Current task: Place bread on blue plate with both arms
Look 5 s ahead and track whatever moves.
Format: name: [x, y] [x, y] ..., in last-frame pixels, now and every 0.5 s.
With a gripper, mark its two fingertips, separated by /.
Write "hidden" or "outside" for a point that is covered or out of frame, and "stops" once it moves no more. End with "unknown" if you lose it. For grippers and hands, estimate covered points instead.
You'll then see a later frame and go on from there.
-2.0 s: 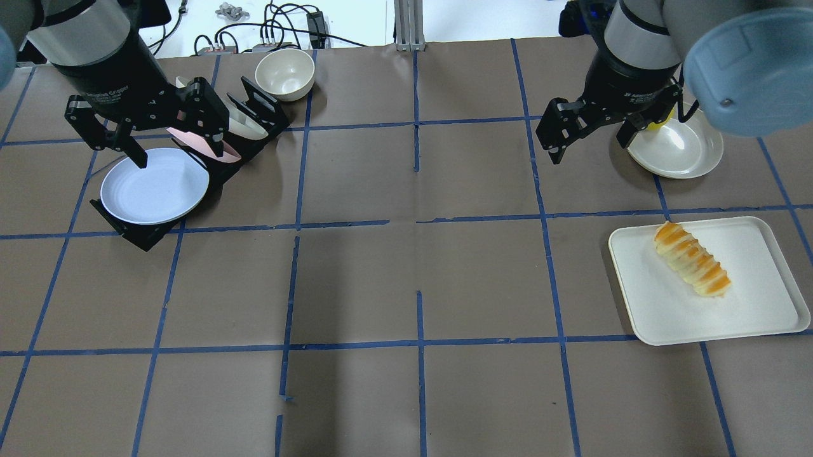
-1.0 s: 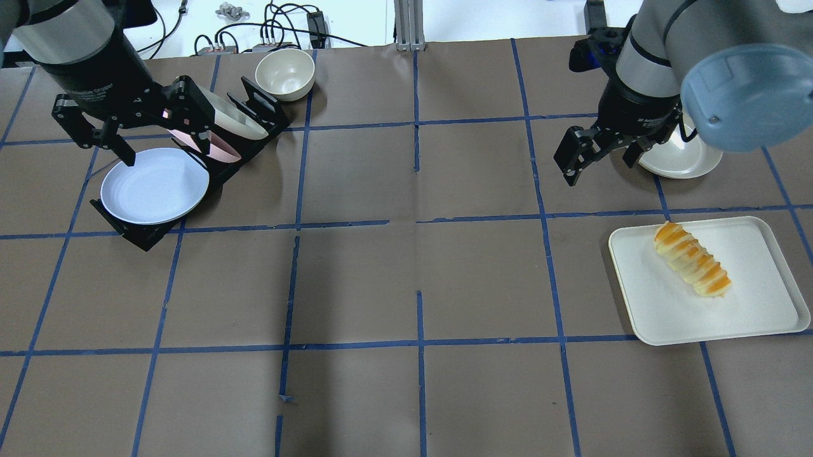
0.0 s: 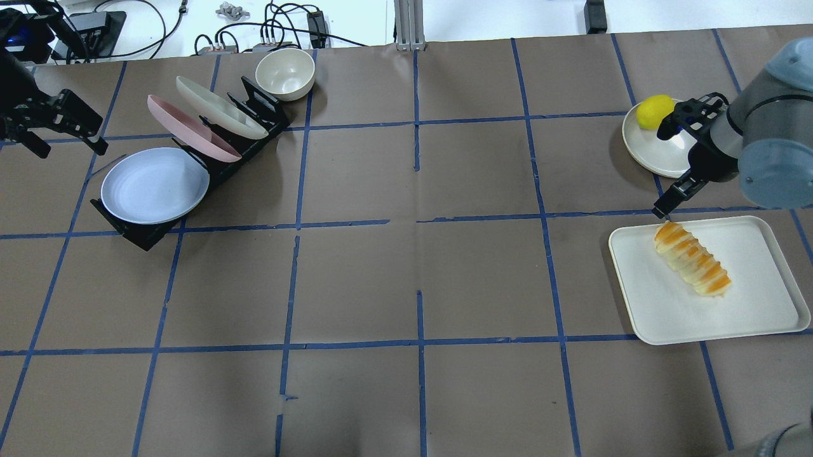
blue plate: [155, 185] [155, 185] [155, 185] [155, 185] [155, 185] [154, 187] [145, 181] [131, 182] [132, 189] [237, 189] [302, 185]
golden bread roll: [692, 259] [692, 259] [692, 259] [693, 259] [698, 260] [691, 249] [675, 226] [665, 217] [662, 218] stops
robot's left gripper: [48, 154]/[101, 152] [43, 165]/[88, 165] [70, 164]/[107, 165] [99, 172]/[130, 170] [109, 182]/[126, 180] [119, 179]/[121, 179] [106, 168]/[108, 168] [80, 169]/[82, 169] [90, 186]/[92, 186] [183, 182]/[186, 181] [286, 171]/[288, 170]
robot's right gripper: [658, 212]/[689, 187] [659, 237]/[688, 212] [674, 246]/[704, 222] [680, 252]/[687, 246] [690, 245]/[693, 243] [681, 224]/[683, 223] [659, 198]/[662, 197] [655, 195]/[658, 194] [653, 197]/[656, 196] [652, 198]/[655, 197] [651, 205]/[654, 204]

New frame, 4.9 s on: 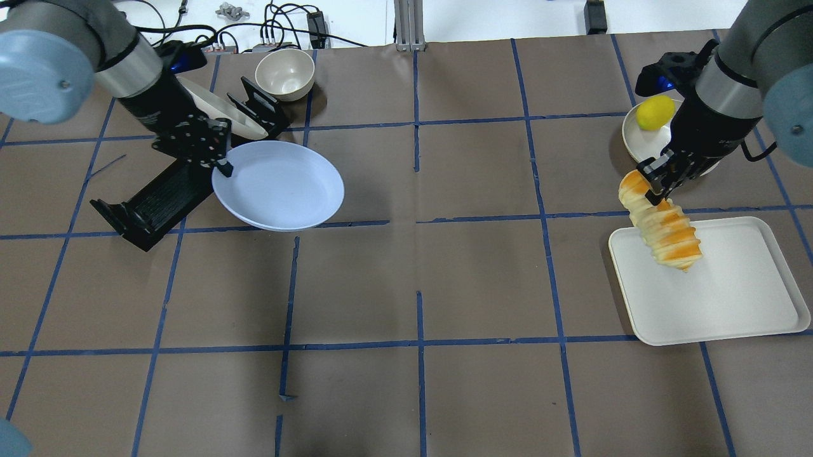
blue plate: [278, 185] [388, 187] [398, 196] [409, 205] stops
golden bread roll: [659, 221] [649, 230] [598, 229] [548, 229] [485, 219] [427, 211] [412, 203] stops
robot's left gripper: [268, 170]/[270, 170] [347, 176]/[350, 176] [370, 191]/[373, 191] [348, 186]/[373, 182] [277, 173]/[326, 166] [232, 172]/[289, 167] [197, 158]/[260, 154] [196, 160]/[259, 156] [193, 160]/[257, 156] stops
robot's right gripper: [651, 202]/[654, 201] [647, 209]/[650, 208] [598, 206]/[601, 205] [539, 206]/[542, 205] [481, 193]/[484, 193] [421, 188]/[424, 188] [407, 181]/[412, 179] [402, 169]/[436, 159] [456, 137]/[502, 121] [515, 147]/[568, 130] [525, 167]/[578, 152]

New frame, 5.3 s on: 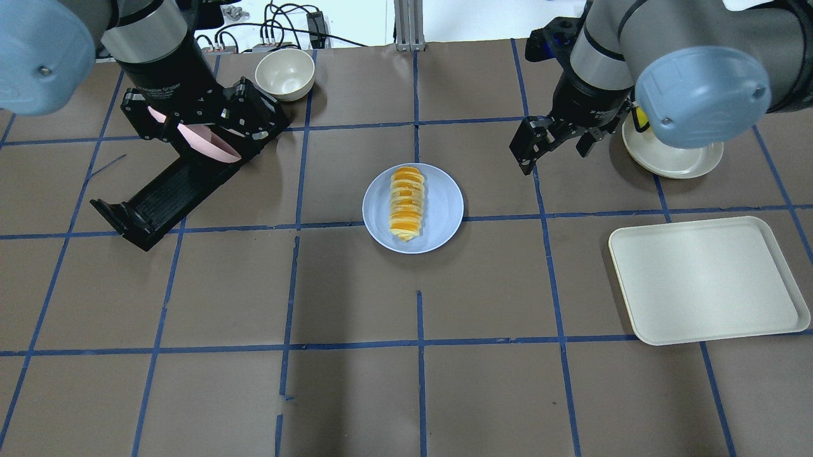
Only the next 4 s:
robot's right gripper: [526, 168]/[578, 153] [528, 171]/[581, 155] [560, 163]/[617, 146] [568, 153]/[628, 137] [570, 149]/[634, 135] [562, 158]/[625, 146] [559, 164]/[621, 152] stops

